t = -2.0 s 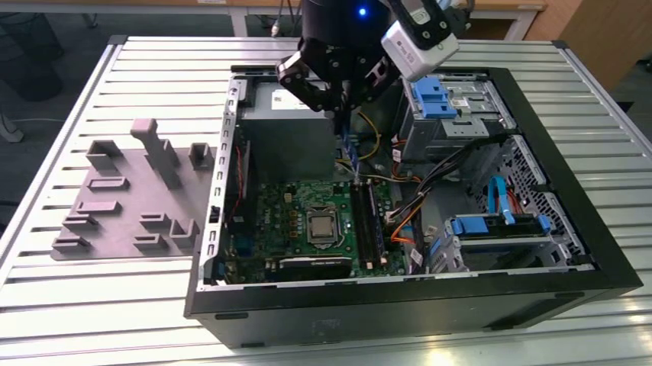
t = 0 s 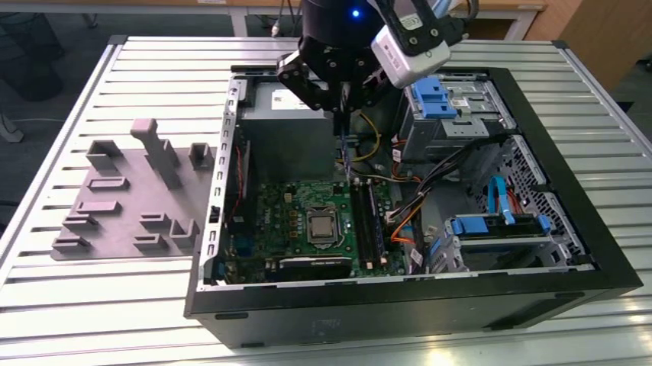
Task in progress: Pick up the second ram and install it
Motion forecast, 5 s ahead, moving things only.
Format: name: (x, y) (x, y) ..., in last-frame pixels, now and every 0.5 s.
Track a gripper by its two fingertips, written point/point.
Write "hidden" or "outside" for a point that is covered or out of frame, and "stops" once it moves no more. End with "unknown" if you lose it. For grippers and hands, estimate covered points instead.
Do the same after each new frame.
blue RAM stick: (341, 129) (341, 130) (340, 130) (340, 132) (340, 134) (343, 136) (347, 138) stops

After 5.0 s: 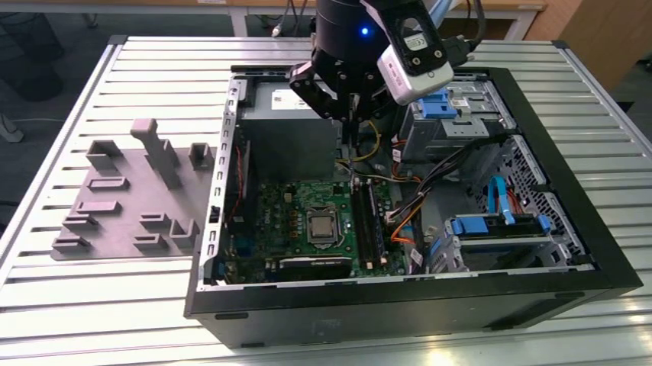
blue RAM stick: (350, 140) (350, 141) (350, 142) (350, 143) (350, 145) (351, 149) (352, 153) (352, 157) (356, 162) (359, 168) (360, 172)
gripper: (349, 141)/(345, 141) (349, 141)/(345, 141) (349, 141)/(345, 141) (349, 141)/(345, 141) (348, 144)/(345, 144) (349, 148)/(345, 148) (350, 152)/(347, 152) (352, 157)/(348, 157) (355, 161)/(352, 161) (358, 165)/(355, 165) (358, 169)/(355, 169)

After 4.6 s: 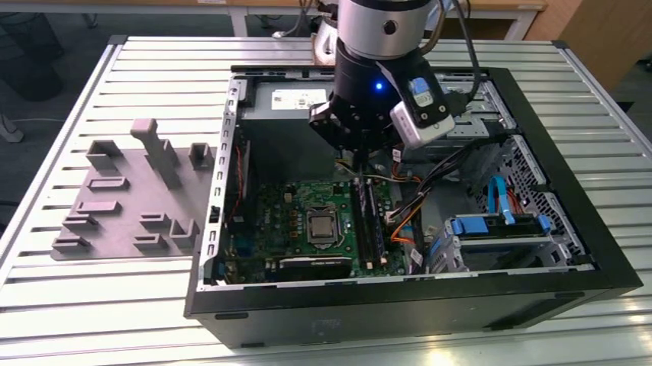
blue RAM stick: (360, 169) (360, 173) (360, 176) (360, 179) (360, 182) (360, 185) (361, 189) stops
gripper: (358, 166)/(355, 166) (358, 170)/(355, 170) (357, 174)/(354, 174) (357, 178)/(354, 178) (356, 181)/(353, 181) (355, 184)/(352, 184) (356, 187)/(354, 187) stops

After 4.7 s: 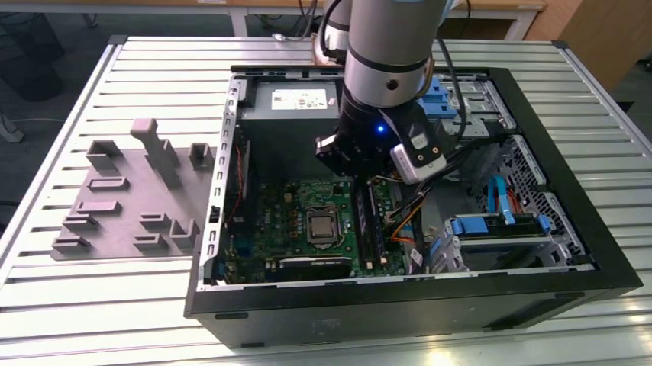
blue RAM stick: (362, 190) (362, 192) (362, 194) (362, 195) (363, 197) (363, 197) (363, 198) (363, 201) (363, 205) (363, 207) (363, 211)
gripper: (357, 188)/(354, 188) (358, 191)/(355, 191) (359, 193)/(356, 193) (359, 196)/(356, 196) (359, 196)/(356, 196) (359, 196)/(356, 196) (359, 196)/(356, 196) (359, 199)/(356, 200) (360, 203)/(357, 203) (360, 206)/(357, 206) (360, 209)/(357, 209)

